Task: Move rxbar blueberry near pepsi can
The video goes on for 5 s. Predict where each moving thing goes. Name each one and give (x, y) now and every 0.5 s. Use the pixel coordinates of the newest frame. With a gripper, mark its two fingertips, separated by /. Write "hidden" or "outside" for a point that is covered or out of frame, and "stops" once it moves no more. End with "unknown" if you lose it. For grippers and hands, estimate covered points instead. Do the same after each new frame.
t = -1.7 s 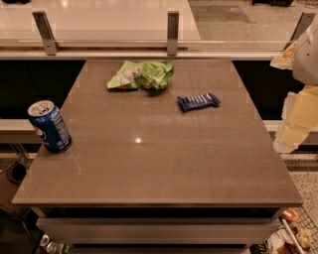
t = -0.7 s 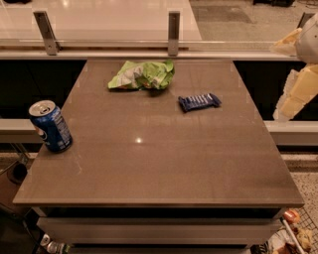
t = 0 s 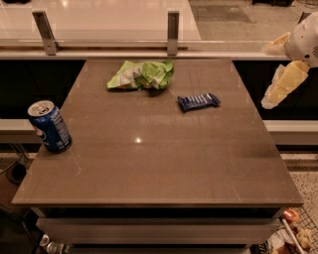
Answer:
robot gripper with yellow fingers: (266, 105)/(263, 50) (251, 105)/(252, 58) (243, 106)/(245, 63) (238, 106)/(240, 65) (232, 106)/(233, 66) (225, 109)/(225, 69) (219, 113)/(218, 73) (214, 116)/(212, 77) (212, 116)/(208, 78) (211, 116)/(205, 77) (209, 114)/(205, 73)

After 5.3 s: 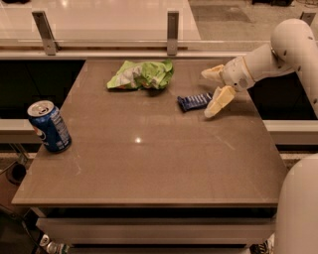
dark blue rxbar blueberry bar: (199, 102) (199, 102) (199, 102) (199, 102) (199, 102) (198, 102) (197, 102) (191, 95) (186, 90) (175, 92) (163, 96)
robot gripper with yellow fingers: (207, 115)/(202, 73) (206, 117)/(200, 75) (204, 116)/(197, 79) (201, 114)/(195, 84) (198, 112)/(192, 89) (196, 109)/(191, 93) (194, 107)/(190, 94) (187, 99)/(184, 88) (182, 95)/(178, 83) (170, 97)/(168, 85) (158, 101)/(157, 88)

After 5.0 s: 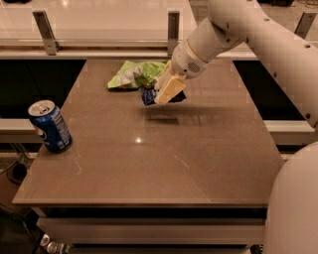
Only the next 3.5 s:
dark blue rxbar blueberry bar: (163, 96) (149, 100) (136, 105) (124, 110) (112, 115) (107, 117) (105, 119) (106, 126)
robot gripper with yellow fingers: (158, 101)/(157, 88) (144, 105)/(143, 92) (131, 110)/(130, 97) (119, 115)/(118, 102) (106, 121)/(105, 107) (101, 124)/(100, 109) (99, 125)/(98, 110) (99, 124)/(97, 106)

